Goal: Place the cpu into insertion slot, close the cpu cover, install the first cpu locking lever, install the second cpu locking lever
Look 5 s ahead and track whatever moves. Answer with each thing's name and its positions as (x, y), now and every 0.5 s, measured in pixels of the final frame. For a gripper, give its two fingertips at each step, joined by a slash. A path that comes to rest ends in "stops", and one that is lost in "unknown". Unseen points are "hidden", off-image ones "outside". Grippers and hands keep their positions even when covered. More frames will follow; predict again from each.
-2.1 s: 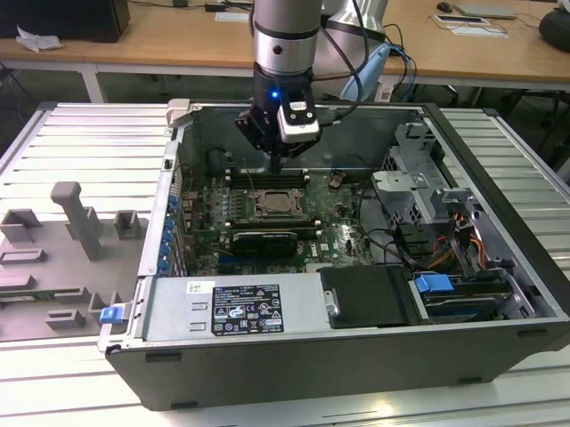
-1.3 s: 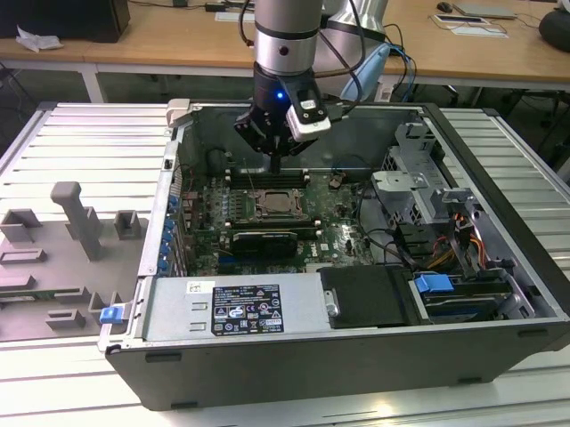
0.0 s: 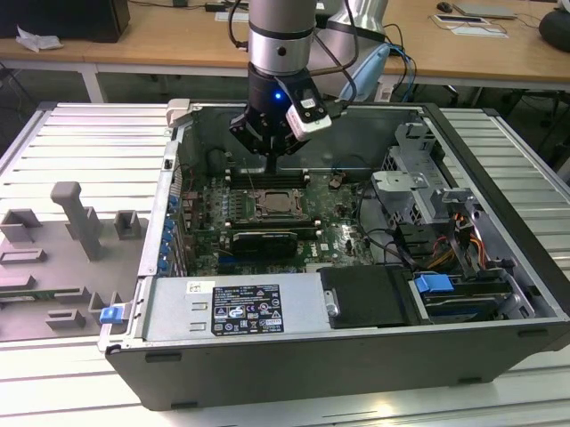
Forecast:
metal CPU locking lever: (249, 175) (249, 175) (249, 175) (249, 175) (249, 175) (249, 175) (249, 175) (251, 175) (254, 175) (266, 180) (273, 182)
gripper: (271, 173)/(270, 173) (270, 174)/(270, 174) (266, 174)/(265, 174) (256, 175)/(255, 175) (246, 177)/(245, 177) (242, 176)/(242, 176) (239, 171)/(238, 171) (238, 169)/(238, 170) (247, 169)/(247, 169) (265, 170)/(264, 170) (271, 168)/(271, 168)

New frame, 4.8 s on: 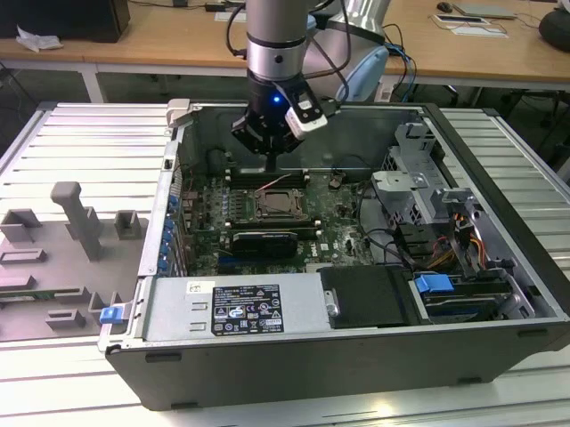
gripper: (271, 170)/(271, 170) (272, 168)/(271, 168) (273, 172)/(272, 172) (273, 172)/(272, 172) (273, 173)/(272, 173) (275, 176)/(274, 176) (277, 176)/(276, 176) (279, 177)/(279, 177) (281, 179)/(280, 179) (284, 181)/(283, 181) (285, 183)/(285, 183)

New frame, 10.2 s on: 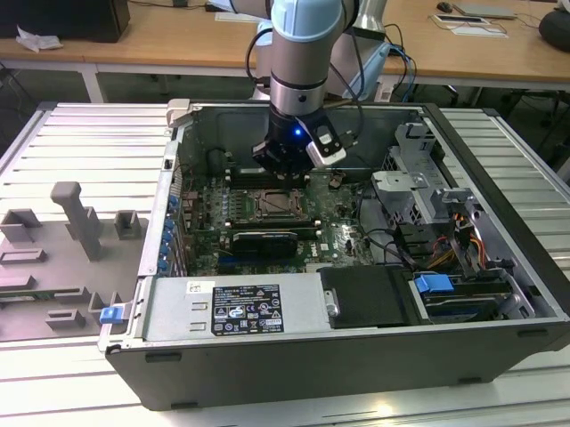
gripper: (287, 188)/(287, 188) (288, 191)/(288, 191) (288, 191)/(288, 191) (289, 184)/(289, 184) (290, 188)/(289, 188) (290, 188)/(290, 188) (291, 186)/(291, 186) (289, 205)/(289, 205) (278, 206)/(278, 206) (272, 209)/(271, 209) (269, 214)/(268, 214)

